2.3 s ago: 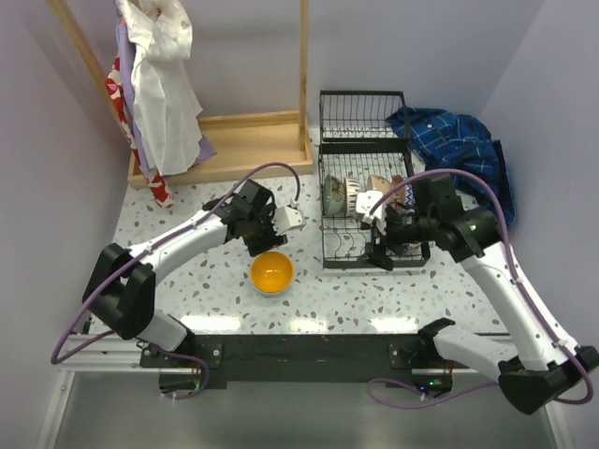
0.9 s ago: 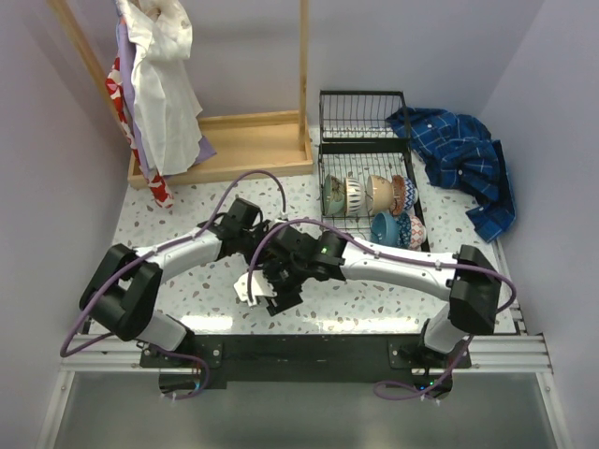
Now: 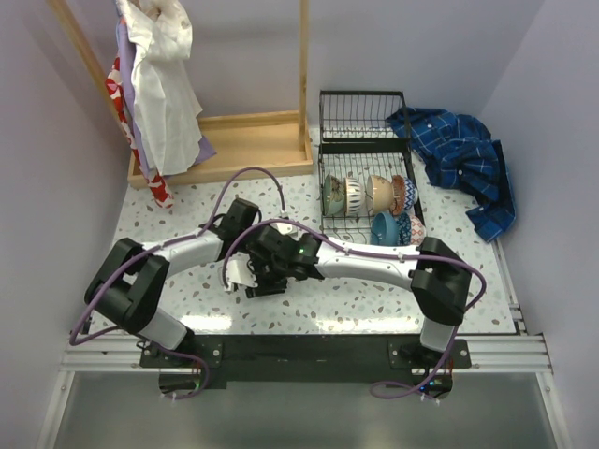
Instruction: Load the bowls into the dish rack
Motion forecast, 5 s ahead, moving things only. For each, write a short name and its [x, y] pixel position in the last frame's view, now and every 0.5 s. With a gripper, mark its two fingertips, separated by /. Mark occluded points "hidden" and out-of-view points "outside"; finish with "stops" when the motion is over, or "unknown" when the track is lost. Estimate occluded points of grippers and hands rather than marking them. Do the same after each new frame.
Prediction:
robot's left gripper: [275, 252]/[281, 268] [277, 251]/[283, 267] [277, 249]/[283, 265] [273, 248]/[280, 265] [271, 243]/[278, 260] [265, 240]/[272, 256] [263, 235]/[271, 251] [267, 239]/[272, 249] [273, 241]/[273, 242] [267, 240]/[267, 241] [267, 241]/[267, 242]
robot's right gripper: [263, 292]/[260, 280] [262, 287]/[260, 275] [271, 288]/[270, 285] [272, 287]/[272, 284] [272, 286]/[272, 284] [272, 285]/[272, 285] [274, 280]/[274, 280] [279, 277]/[279, 276] [274, 273]/[274, 273] [281, 278]/[283, 251] [284, 274]/[287, 253]

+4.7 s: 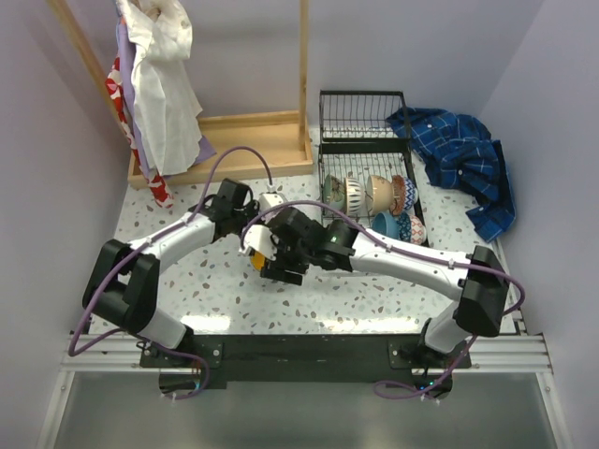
robot's left gripper: [267, 240]/[267, 240] [269, 241]/[271, 244] [270, 232]/[273, 237] [272, 231]/[274, 234] [271, 229]/[272, 231] [270, 232]/[271, 233] [270, 231]/[270, 233] [269, 231]/[270, 232] [269, 231]/[270, 233] [265, 222]/[269, 227] [252, 197]/[261, 204]
robot's right gripper: [283, 274]/[287, 248] [279, 282]/[279, 262] [277, 282]/[277, 261] [277, 282]/[277, 261] [277, 282]/[277, 261] [275, 281]/[274, 260] [275, 282]/[274, 262] [272, 277]/[272, 267] [270, 272]/[270, 272] [272, 268]/[272, 268] [280, 266]/[280, 266]

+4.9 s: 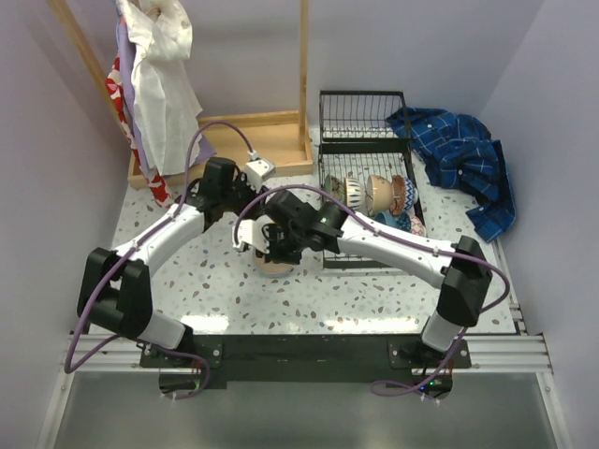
orange bowl: [273, 242] [298, 265] [316, 282] [318, 283] [319, 283] hidden hidden hidden [361, 226] [367, 225] [371, 232]
robot's left gripper: [258, 204]/[266, 211] [235, 184]/[247, 194] [238, 189]/[248, 203] [277, 244]/[277, 263] [305, 287]/[303, 304] [322, 292]/[322, 307] [323, 301]/[323, 305] [320, 312]/[320, 313] [354, 249]/[354, 250] [368, 220]/[369, 220] [373, 225]/[374, 224]
robot's right gripper: [274, 261]/[274, 261] [317, 293]/[317, 293] [320, 305]/[318, 297] [351, 270]/[358, 238] [405, 215]/[442, 201] [424, 217]/[463, 207] [428, 220]/[467, 211] [425, 220]/[463, 210] [422, 215]/[458, 203] [426, 208]/[461, 196] [427, 209]/[461, 197]

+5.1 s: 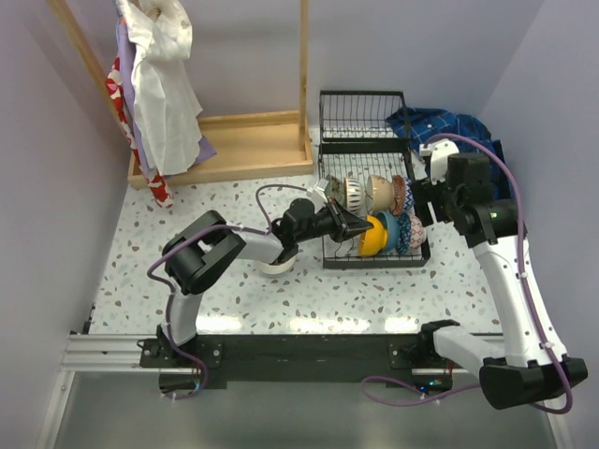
orange bowl: [373, 235] [372, 234] [360, 234] stops
white bowl: [274, 255] [274, 255] [274, 255] [274, 255] [274, 255] [274, 255] [274, 255] [289, 241] [344, 229] [346, 213] [340, 218]
robot's left gripper: [372, 226]/[373, 226] [368, 224]/[368, 223] [358, 229]/[360, 225] [321, 210]/[333, 206] [264, 241]/[271, 259] [266, 254]/[268, 273] [270, 272]/[270, 282] [282, 269]/[282, 269] [347, 236]/[347, 236] [346, 210]/[346, 210] [337, 213]/[337, 213]
robot's right gripper: [426, 210]/[460, 198] [424, 210]/[457, 198] [422, 212]/[454, 200] [422, 214]/[455, 201] [425, 237]/[460, 224] [429, 247]/[465, 234] [434, 252]/[470, 240] [435, 252]/[470, 240] [432, 248]/[466, 237] [437, 237]/[471, 228] [433, 230]/[466, 221]

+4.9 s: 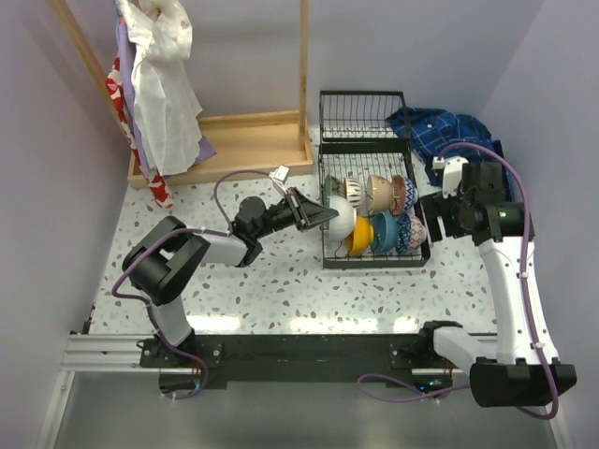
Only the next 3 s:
white bowl: [341, 218] [337, 222] [336, 230] stops
robot's left gripper: [337, 213]/[337, 213] [333, 215]/[333, 215] [332, 220]/[332, 220] [331, 225]/[331, 225] [318, 222]/[321, 215] [276, 223]/[289, 235] [247, 156]/[266, 187]
robot's right gripper: [434, 231]/[466, 221] [433, 227]/[465, 218] [433, 228]/[465, 218] [432, 229]/[463, 219] [426, 229]/[459, 218] [416, 238]/[449, 225] [421, 228]/[460, 224]

